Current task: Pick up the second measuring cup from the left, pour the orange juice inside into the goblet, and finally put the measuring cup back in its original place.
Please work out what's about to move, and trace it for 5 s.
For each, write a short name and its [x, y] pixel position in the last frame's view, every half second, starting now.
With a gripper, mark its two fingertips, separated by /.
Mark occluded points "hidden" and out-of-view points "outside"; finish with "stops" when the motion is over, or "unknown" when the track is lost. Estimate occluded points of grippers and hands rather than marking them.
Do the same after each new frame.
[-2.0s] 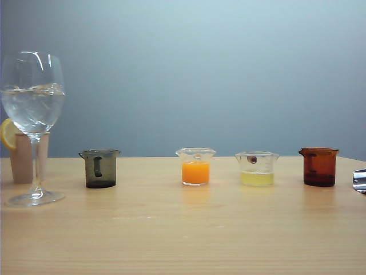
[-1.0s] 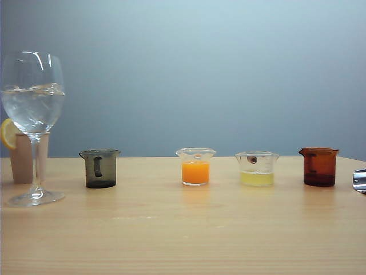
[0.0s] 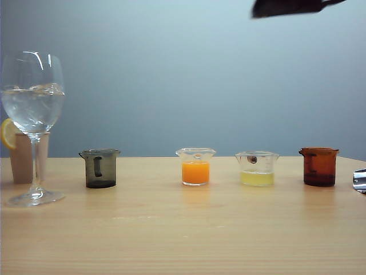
clear measuring cup for orange juice: [196, 166] [196, 166] [196, 166] [196, 166] [196, 166] [196, 166] [196, 166] [197, 165] [190, 127] [178, 69] [155, 33]
robot's right gripper: [252, 14]/[255, 14] [202, 85]/[205, 85] [168, 143]/[207, 147] [168, 152]/[206, 153] [178, 163]/[216, 166] [179, 164]/[216, 168] [178, 169]/[214, 173] [186, 169]/[210, 171] [175, 154]/[199, 154] [168, 68]/[193, 72] [134, 26]/[159, 35]

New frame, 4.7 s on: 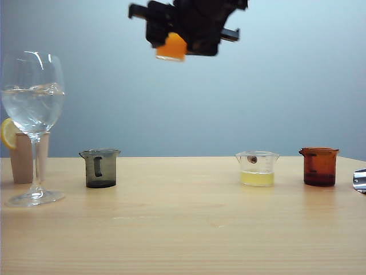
clear measuring cup for orange juice: [173, 41] [137, 25] [104, 27] [84, 28] [76, 28] [64, 32] [62, 38] [62, 38] [60, 36] [57, 36] [51, 34]
robot's right gripper: [155, 45]/[180, 51] [116, 23]/[140, 34] [84, 27]/[109, 37] [60, 28]/[87, 37] [55, 26]/[82, 35] [50, 40]/[76, 44] [44, 47]/[68, 44] [45, 43]/[69, 38] [47, 45]/[68, 36] [43, 46]/[62, 33] [42, 45]/[59, 30]

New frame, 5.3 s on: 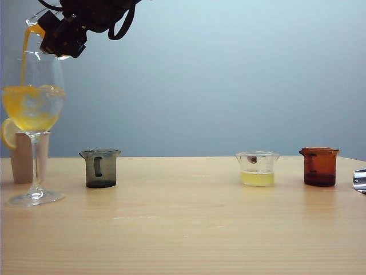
clear measuring cup for orange juice: [52, 33] [54, 30] [54, 27] [54, 26] [53, 24] [51, 18] [48, 15] [43, 14] [41, 14] [41, 15] [44, 16]
robot's right gripper: [45, 45]/[61, 30] [48, 43]/[62, 26] [50, 45]/[61, 25] [51, 45]/[60, 24] [51, 45]/[58, 22] [51, 37]/[56, 13] [50, 37]/[53, 11] [45, 36]/[45, 8] [45, 36]/[40, 7] [45, 36]/[39, 6] [41, 34]/[39, 5]

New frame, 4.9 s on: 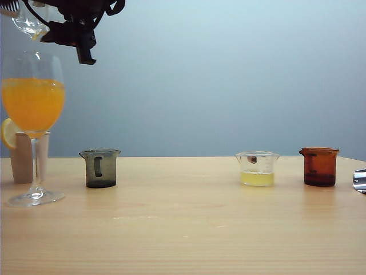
clear measuring cup for orange juice: [39, 15] [64, 18] [120, 18] [163, 54] [183, 92] [180, 122] [174, 142] [166, 152] [165, 160] [165, 164] [161, 166]
robot's right gripper: [43, 35]/[38, 6] [47, 27]/[58, 6] [132, 9]/[151, 2] [153, 61]/[173, 56] [169, 95]/[192, 93] [166, 127]/[189, 125] [157, 144]/[181, 143] [151, 157]/[174, 155] [151, 165]/[173, 164] [149, 167]/[172, 166] [146, 169]/[172, 168]

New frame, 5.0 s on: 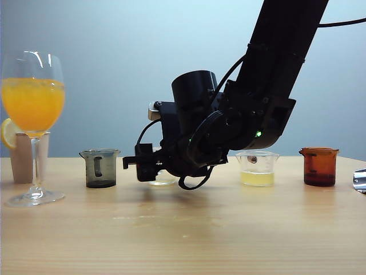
robot's right gripper: [145, 170]/[173, 169] [134, 173]/[176, 171] [131, 173]/[174, 170] [181, 149]/[191, 149] [240, 2]/[242, 3] [336, 12]/[339, 12] [329, 6]/[332, 6] outside [348, 21]/[350, 21] outside outside

